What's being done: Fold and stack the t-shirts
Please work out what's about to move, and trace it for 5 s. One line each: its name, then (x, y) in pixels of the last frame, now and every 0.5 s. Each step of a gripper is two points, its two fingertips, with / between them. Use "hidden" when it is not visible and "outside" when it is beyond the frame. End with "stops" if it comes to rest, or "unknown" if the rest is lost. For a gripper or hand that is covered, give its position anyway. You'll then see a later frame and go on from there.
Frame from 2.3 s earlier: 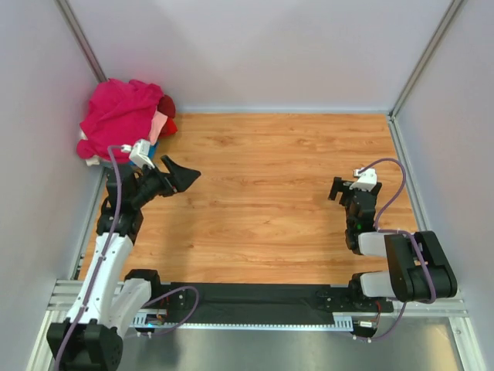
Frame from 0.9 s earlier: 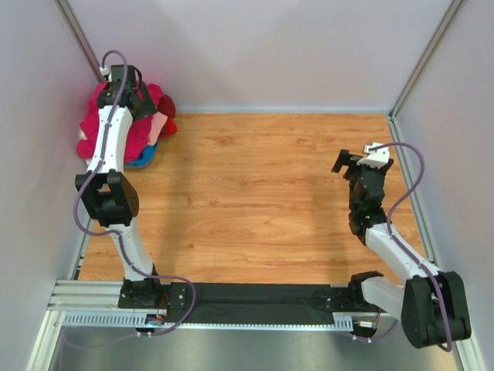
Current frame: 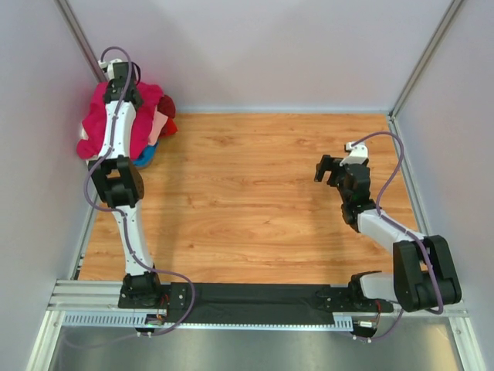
magenta t-shirt: (120, 121) (145, 128) (208, 152) (259, 172) (257, 171) (253, 170) (240, 164) (235, 162) stops
cream t-shirt: (104, 143) (114, 146) (136, 154) (154, 161) (155, 160) (156, 159) (142, 88) (123, 97) (104, 140) (102, 145) (102, 145)
robot's left gripper: (129, 106)/(129, 106) (166, 81)/(166, 81) (231, 131)/(256, 141) (190, 155)/(216, 156) (190, 155)/(212, 156) (193, 154)/(193, 154) (121, 17)/(121, 17) (35, 0)/(35, 0) (108, 50)/(112, 49) (129, 77)/(155, 71) (155, 145)/(182, 141)
robot's right gripper: (318, 165)/(343, 167) (320, 162)/(345, 166) (327, 149)/(351, 159) (308, 162)/(330, 168) (308, 177)/(330, 182) (306, 180)/(328, 185) (302, 181)/(324, 186) (295, 184)/(315, 189) (294, 186)/(314, 191) (283, 190)/(304, 193) (233, 156)/(254, 151)

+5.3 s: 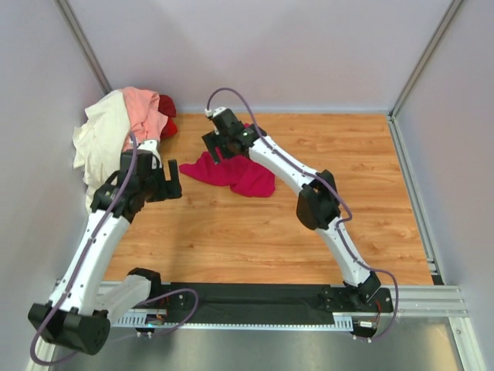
magenta t-shirt: (235, 162) (235, 162) (233, 162) (240, 152) (264, 145) (279, 150) (279, 135) (327, 171) (324, 170) stops
robot's left gripper: (154, 191)/(180, 188) (150, 196)/(176, 194) (150, 196)/(175, 194) (150, 197)/(175, 194) (151, 197)/(175, 194) (169, 196)/(191, 198) (171, 196)/(193, 199) (220, 183)/(242, 187) (260, 145)/(281, 150) (271, 143)/(290, 147) (282, 151)/(289, 151)
robot's right gripper: (218, 158)/(237, 149) (224, 163)/(236, 154) (232, 158)/(233, 157) (244, 130)/(244, 130) (306, 88)/(306, 88) (276, 86)/(276, 86) (413, 70)/(413, 70) (357, 175)/(357, 175) (356, 173)/(356, 173) (350, 178)/(350, 178) (348, 178)/(348, 178)

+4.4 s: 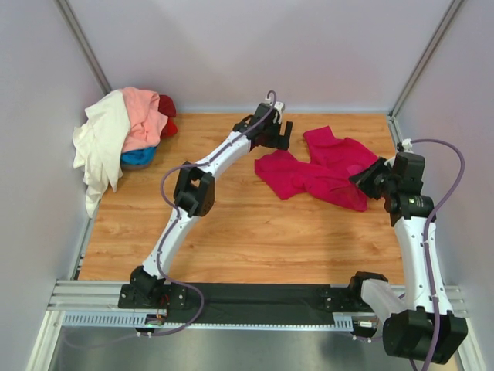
magenta t-shirt: (324, 170) (324, 170) (315, 167) (309, 136) (271, 205) (309, 194) (289, 181) (284, 178) (280, 183) stops
robot's left gripper: (269, 142)/(289, 146) (279, 151)/(291, 151) (278, 153)/(278, 153) (211, 77)/(211, 77) (111, 136)/(111, 136) (173, 108)/(173, 108) (175, 143)/(200, 141) (195, 186)/(216, 184) (201, 201)/(217, 199) (196, 214)/(212, 211) (196, 214)/(212, 212)
robot's right gripper: (350, 178)/(350, 178) (348, 178)/(348, 178) (350, 173)/(350, 173) (410, 120)/(410, 120) outside (396, 61)/(396, 61) (332, 103)/(352, 116) (329, 129)/(349, 141) (319, 106)/(333, 115) (303, 123)/(313, 129) (302, 127)/(311, 132)

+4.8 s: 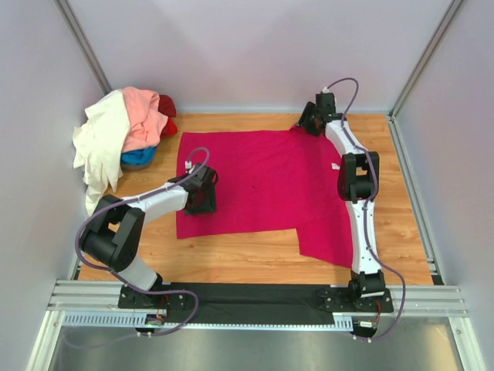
robot's left gripper: (196, 214)/(212, 212) (196, 214)/(212, 213) (198, 213)/(212, 212) (200, 212)/(214, 211) (200, 211)/(214, 210) (202, 210)/(215, 210) (202, 210)/(215, 209) (202, 209)/(216, 209) (207, 218)/(220, 218) (204, 225)/(218, 224) (198, 229)/(213, 229)
robot's right gripper: (299, 126)/(308, 131) (309, 125)/(316, 131) (311, 121)/(318, 126) (312, 126)/(318, 130) (314, 126)/(320, 130) (312, 126)/(313, 127) (304, 123)/(304, 123) (268, 103)/(281, 113) (287, 97)/(301, 109) (303, 108)/(312, 115) (309, 123)/(314, 127)

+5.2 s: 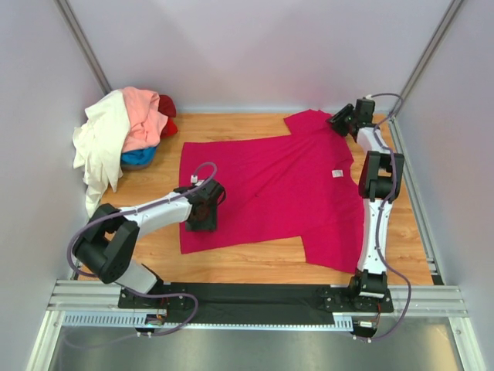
magenta t-shirt: (280, 192) (283, 189) (283, 188) (283, 188) (283, 188) (283, 188) (283, 188) (283, 187) (282, 186) (277, 177) (277, 171)
robot's left gripper: (195, 230)/(210, 229) (195, 214)/(210, 215) (180, 210)/(206, 208) (189, 234)/(212, 234) (189, 234)/(212, 232) (186, 236)/(209, 233) (177, 247)/(197, 241) (180, 239)/(193, 235) (188, 234)/(188, 234) (190, 216)/(190, 216) (189, 199)/(189, 199)
robot's right gripper: (328, 122)/(332, 127) (326, 116)/(334, 127) (339, 124)/(358, 141) (298, 237)/(324, 247) (332, 248)/(348, 263) (332, 263)/(333, 264) (329, 257)/(329, 257) (326, 251)/(326, 251) (326, 247)/(326, 247) (325, 205)/(325, 205) (328, 183)/(328, 183)

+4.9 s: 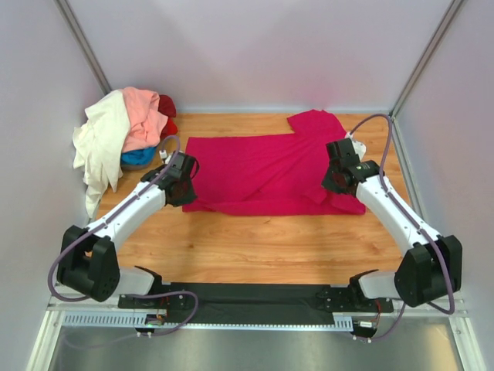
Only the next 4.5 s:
magenta t-shirt: (277, 172) (277, 170) (277, 169) (277, 169) (277, 169) (278, 169) (277, 179) (275, 184) stops
robot's left gripper: (188, 201)/(188, 201) (192, 195)/(192, 195) (190, 191)/(190, 191) (175, 193)/(195, 188) (186, 208)/(205, 204) (190, 205)/(196, 204) (184, 217)/(184, 217) (176, 208)/(192, 204) (182, 210)/(197, 207) (181, 218)/(195, 215)
robot's right gripper: (328, 187)/(328, 187) (327, 174)/(327, 174) (328, 165)/(328, 165) (325, 150)/(345, 155) (318, 178)/(334, 183) (322, 186)/(338, 194) (325, 197)/(340, 206) (320, 193)/(337, 202) (317, 200)/(328, 205) (319, 189)/(328, 193)

